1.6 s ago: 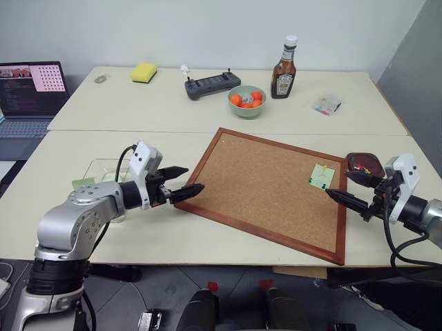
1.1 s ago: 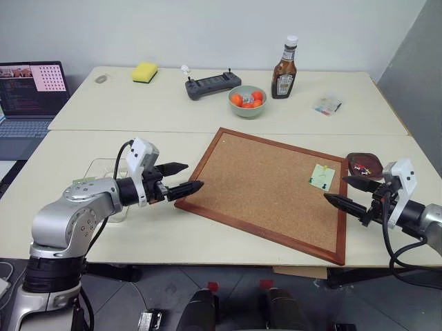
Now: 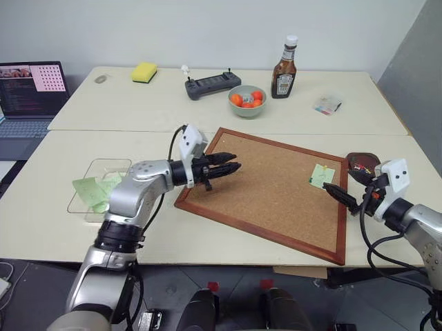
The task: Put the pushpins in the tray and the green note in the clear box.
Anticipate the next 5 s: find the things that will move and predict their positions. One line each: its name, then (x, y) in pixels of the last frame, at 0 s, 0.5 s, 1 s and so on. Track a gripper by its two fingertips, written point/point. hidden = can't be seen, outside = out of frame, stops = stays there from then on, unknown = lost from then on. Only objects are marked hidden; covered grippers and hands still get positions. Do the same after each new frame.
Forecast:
left gripper: (237, 156)/(242, 165) (247, 170)/(249, 175) (256, 184)/(257, 186) stops
right gripper: (323, 183)/(347, 171) (317, 175)/(342, 166) (311, 168)/(336, 161) (310, 166)/(322, 161) (316, 164)/(319, 162) (320, 162)/(322, 160) (339, 159)/(341, 157) (356, 157)/(358, 155) (355, 158)/(363, 155) (349, 156)/(367, 152) (342, 150)/(368, 147)

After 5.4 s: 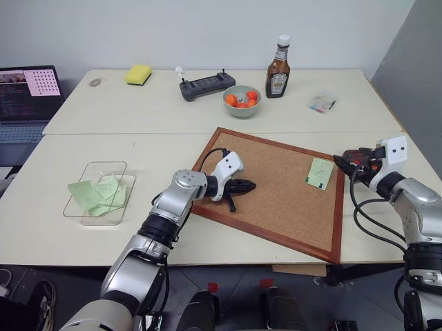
right gripper: (333, 156)/(359, 148) (318, 172)/(340, 158) (304, 191)/(320, 173) (307, 189)/(320, 177) (314, 185)/(317, 181) (316, 182)/(318, 180) (325, 168)/(327, 166) (354, 146)/(356, 143) (363, 154)/(366, 152) (355, 155)/(373, 151) (337, 152)/(361, 146)

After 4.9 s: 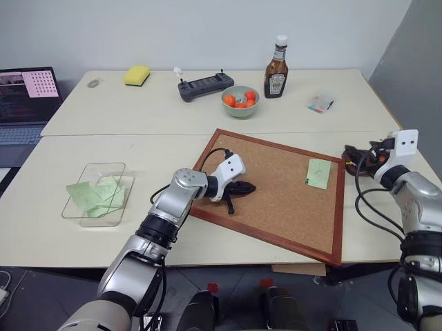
green paper note: (318, 174) (318, 174) (318, 174) (318, 174) (319, 172) (316, 170) (309, 170) (282, 172) (274, 171) (270, 165) (261, 169)
left gripper: (256, 187)/(256, 189) (255, 187)/(256, 190) (256, 188)/(256, 190) (256, 188)/(256, 190) (256, 188)/(256, 190) (256, 176)/(258, 180) (256, 154)/(260, 159) (264, 161)/(276, 172) (269, 165)/(277, 172) (269, 169)/(274, 172) (262, 172)/(265, 174)
right gripper: (345, 146)/(370, 142) (308, 179)/(325, 164) (300, 183)/(311, 172) (301, 180)/(304, 176) (302, 176)/(304, 174) (299, 177)/(301, 175) (291, 181)/(294, 179) (267, 185)/(268, 182) (259, 186)/(260, 183) (257, 184)/(258, 181) (262, 167)/(263, 165)

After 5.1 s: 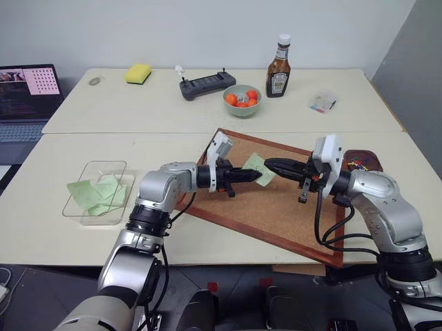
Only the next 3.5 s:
green paper note: (259, 170) (276, 163) (288, 171) (290, 174) (286, 170) (209, 127) (93, 172) (96, 188)
left gripper: (260, 172)/(262, 174) (276, 164)/(277, 166) (287, 169)/(288, 171) (288, 172)/(289, 173) (284, 168)/(285, 169) (207, 128)/(209, 129) (90, 174)/(93, 174) (76, 175)/(108, 170)
right gripper: (263, 163)/(264, 161) (318, 144)/(320, 142) (355, 153)/(357, 151) (363, 160)/(366, 157) (359, 155)/(383, 153) (282, 160)/(302, 139) (236, 180)/(244, 150) (241, 182)/(251, 154)

